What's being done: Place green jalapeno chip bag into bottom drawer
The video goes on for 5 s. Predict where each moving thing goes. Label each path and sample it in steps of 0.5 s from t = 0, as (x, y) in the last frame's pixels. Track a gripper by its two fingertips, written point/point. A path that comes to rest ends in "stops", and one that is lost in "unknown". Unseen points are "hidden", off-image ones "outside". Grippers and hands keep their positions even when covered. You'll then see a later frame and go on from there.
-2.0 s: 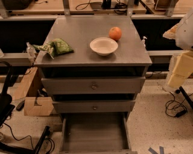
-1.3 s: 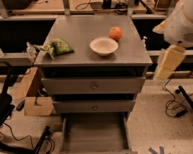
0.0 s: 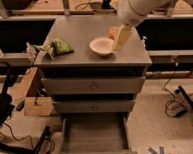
green jalapeno chip bag: (54, 47) (54, 47) (54, 47) (54, 47) (54, 47) (54, 47) (54, 47) (53, 45) (53, 44) (52, 44) (51, 44)
robot gripper: (110, 4)/(115, 52) (96, 6)/(101, 51) (79, 8)/(84, 48) (72, 10)/(77, 49) (65, 13)/(70, 51) (59, 17)/(64, 52) (55, 23)/(61, 56) (50, 33)/(55, 51) (49, 38)/(53, 48) (49, 39)/(52, 46) (50, 39)/(51, 44)

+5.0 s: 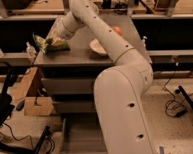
green jalapeno chip bag: (51, 44) (53, 36) (55, 38) (56, 45) (65, 68) (74, 90) (75, 93) (77, 101) (82, 112) (88, 119) (89, 122)
robot gripper: (50, 39)/(51, 44) (52, 31)/(54, 37) (55, 32)/(55, 39) (57, 38)/(56, 45) (67, 61)/(65, 69) (76, 84)/(75, 92) (77, 87)/(76, 95) (79, 95)/(78, 102) (85, 107)/(84, 114) (90, 116)/(90, 123) (91, 118)/(91, 125)

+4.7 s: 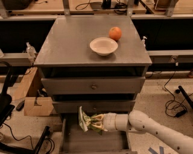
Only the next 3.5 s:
green jalapeno chip bag: (90, 121) (88, 122) (87, 125) (85, 128) (83, 130) (80, 133) (78, 139) (76, 143)
robot gripper: (91, 118)/(92, 125) (90, 119)/(90, 125) (89, 121)/(89, 127) (87, 125)/(87, 130) (84, 126)/(84, 132) (83, 127)/(82, 133) (82, 126)/(80, 136) (81, 125)/(79, 138)

